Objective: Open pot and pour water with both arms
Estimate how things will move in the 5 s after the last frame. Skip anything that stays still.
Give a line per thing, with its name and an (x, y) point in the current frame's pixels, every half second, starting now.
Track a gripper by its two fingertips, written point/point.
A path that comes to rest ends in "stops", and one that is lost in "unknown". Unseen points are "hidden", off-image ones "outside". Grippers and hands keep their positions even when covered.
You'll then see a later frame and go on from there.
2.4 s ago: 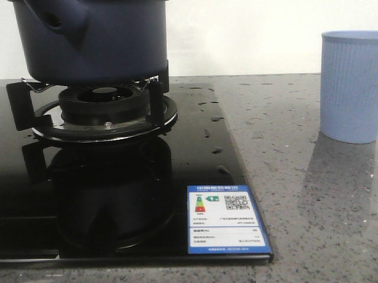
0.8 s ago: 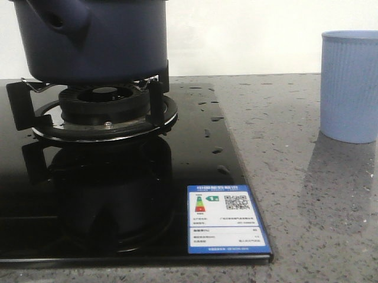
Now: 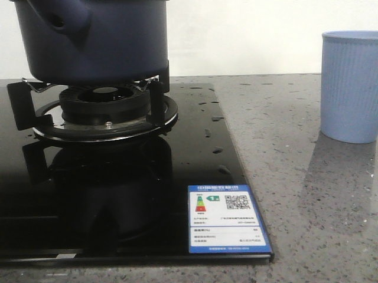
light blue ribbed cup: (352, 86) (352, 86) (352, 86) (352, 86) (352, 86) (352, 86) (352, 86) (352, 86) (349, 85) (344, 81) (330, 48)
right gripper: outside outside (352, 31)/(377, 34) (348, 32)/(377, 35) (347, 40)/(377, 42) (347, 50)/(377, 51) (348, 61)/(377, 60) (328, 62)/(369, 61) (306, 74)/(351, 71) (297, 78)/(338, 73) (289, 47)/(325, 44)

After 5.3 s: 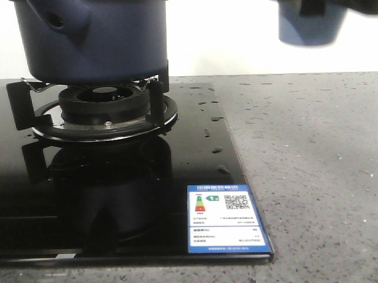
light blue ribbed cup: (312, 0) hidden hidden hidden hidden hidden hidden hidden hidden hidden (357, 53)
right gripper: (275, 0)/(312, 0) outside outside outside outside outside outside outside outside outside (318, 63)/(352, 60)

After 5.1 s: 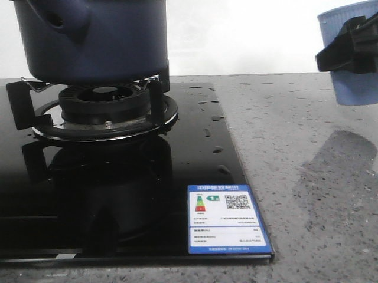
light blue ribbed cup: (357, 53) (344, 64) (337, 77) stops
right gripper: (318, 63)/(352, 60) (302, 68)/(338, 65) outside outside outside outside outside outside outside outside outside

